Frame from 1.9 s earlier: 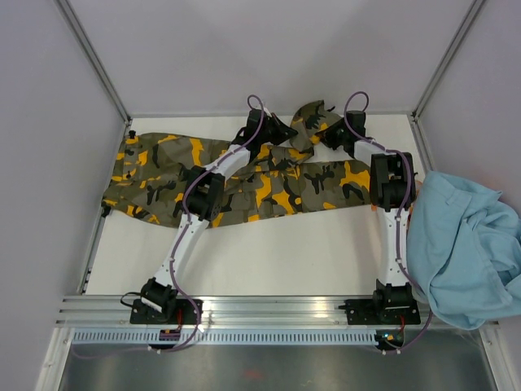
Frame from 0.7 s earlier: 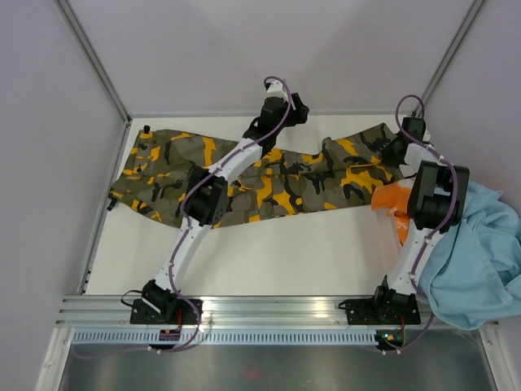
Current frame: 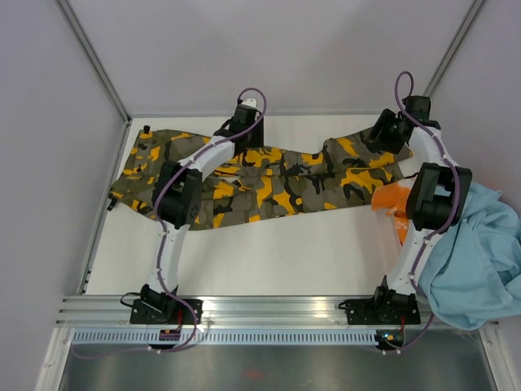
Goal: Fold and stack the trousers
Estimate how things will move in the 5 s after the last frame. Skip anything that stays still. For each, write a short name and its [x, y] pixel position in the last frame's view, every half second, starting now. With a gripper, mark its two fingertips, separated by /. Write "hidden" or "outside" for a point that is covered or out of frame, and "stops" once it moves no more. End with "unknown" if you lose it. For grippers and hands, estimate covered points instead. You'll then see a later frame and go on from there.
robot's left gripper: [246, 141]/[261, 141] [244, 151]/[246, 151] [230, 145]/[230, 145] [227, 144]/[227, 144] [227, 143]/[227, 143] [224, 141]/[224, 141] [209, 127]/[209, 127] [211, 134]/[214, 133] [226, 146]/[231, 144] [224, 150]/[230, 148] [222, 149]/[229, 147]
robot's right gripper: [365, 139]/[378, 148] [322, 140]/[337, 145] [310, 144]/[326, 147] [318, 145]/[333, 147] [325, 148]/[326, 148] [319, 113]/[319, 113] [313, 121]/[332, 121] [345, 115]/[357, 118] [343, 145]/[350, 152] [323, 135]/[328, 145] [325, 146]/[326, 150]

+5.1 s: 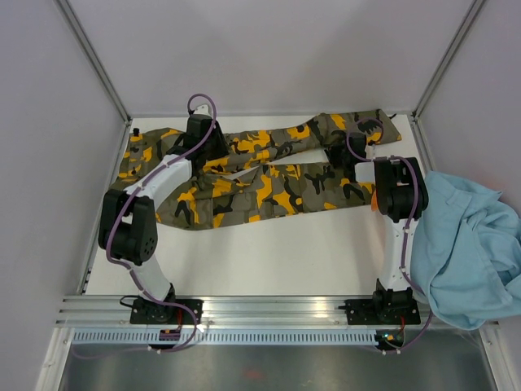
robot's left gripper: [222, 149]/[229, 147] [223, 149]/[229, 147] [222, 149]/[229, 146] [221, 149]/[227, 147] [220, 149]/[227, 147] [217, 150]/[224, 148] [207, 150]/[213, 147] [194, 158]/[199, 154] [186, 148]/[188, 147] [196, 151]/[196, 151] [196, 150]/[196, 150]
robot's right gripper: [325, 147]/[325, 150] [326, 156]/[326, 157] [315, 131]/[318, 146] [314, 134]/[318, 145] [315, 135]/[319, 143] [321, 141]/[321, 141] [328, 156]/[328, 156] [328, 163]/[331, 166] [344, 110]/[344, 110] [351, 139]/[351, 139] [372, 144]/[372, 144]

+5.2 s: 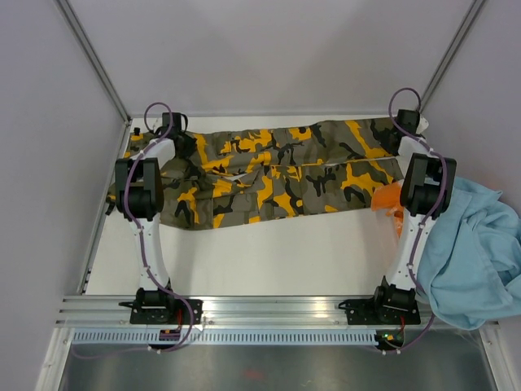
robot's left gripper: [195, 149]/[195, 149] [172, 115]/[179, 110] [145, 206]/[159, 189] [144, 211]/[160, 190] [140, 218]/[156, 196] [136, 224]/[151, 201] [142, 239]/[152, 215] [142, 223]/[150, 203] [145, 210]/[145, 210] [129, 221]/[129, 221] [120, 226]/[128, 208]
robot's right gripper: [384, 147]/[384, 147] [376, 124]/[376, 124] [305, 143]/[317, 144] [322, 191]/[340, 195] [338, 186]/[360, 189] [362, 190]/[382, 199] [344, 196]/[365, 202] [335, 174]/[356, 180] [337, 174]/[358, 180] [338, 177]/[360, 183] [334, 176]/[356, 184]

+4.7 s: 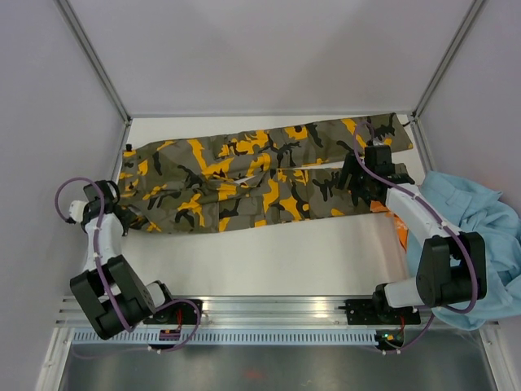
robot's left gripper: [125, 226]/[125, 226] [105, 194]/[116, 176] [132, 180]/[138, 169] [155, 162]/[159, 153] [159, 142]/[161, 135] [161, 134]/[162, 127] [161, 128]/[167, 118] [148, 126]/[171, 113] [152, 163]/[176, 152] [146, 173]/[169, 160] [126, 215]/[139, 192]
robot's right gripper: [336, 185]/[357, 192] [331, 154]/[353, 161] [330, 141]/[349, 150] [329, 139]/[346, 149] [330, 130]/[345, 143] [332, 121]/[345, 134] [369, 116]/[386, 129] [367, 130]/[389, 132] [367, 145]/[389, 146] [385, 157]/[406, 164] [361, 113]/[385, 118]

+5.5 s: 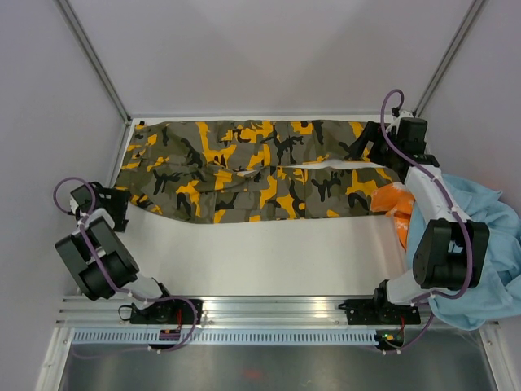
camouflage trousers: [261, 169] [261, 169] [261, 169] [261, 169] [261, 169] [261, 169] [261, 169] [261, 166] [261, 157] [256, 153] [253, 153]
robot's left gripper: [127, 219]/[130, 196] [130, 203]/[131, 187] [133, 197]/[133, 197] [131, 195]/[131, 195] [131, 195]/[131, 195] [131, 196]/[131, 196] [131, 196]/[131, 196] [126, 192]/[126, 192] [115, 179]/[115, 179] [102, 163]/[102, 163] [112, 157]/[112, 157]
robot's right gripper: [350, 148]/[371, 156] [339, 138]/[359, 150] [328, 153]/[344, 173] [335, 196]/[349, 217] [349, 204]/[354, 216] [352, 207]/[356, 216] [353, 212]/[355, 218] [355, 205]/[355, 205] [360, 174]/[360, 174] [360, 133]/[360, 133] [356, 133]/[356, 133]

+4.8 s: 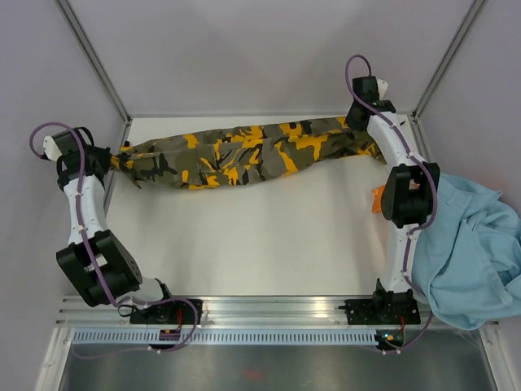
robot's left gripper: [107, 156]/[107, 156] [115, 159]/[115, 159] [98, 162]/[98, 162] [97, 161]/[97, 161] [98, 162]/[98, 162] [98, 162]/[98, 162] [98, 163]/[98, 163] [96, 161]/[96, 161] [96, 160]/[96, 160] [100, 157]/[100, 157] [100, 147]/[100, 147]
robot's right gripper: [355, 126]/[355, 126] [360, 153]/[360, 153] [370, 159]/[382, 168] [368, 162]/[380, 175] [364, 182]/[374, 192] [374, 178]/[382, 187] [377, 179]/[377, 179] [384, 143]/[384, 143] [384, 132]/[384, 132] [385, 125]/[385, 125] [407, 105]/[407, 105]

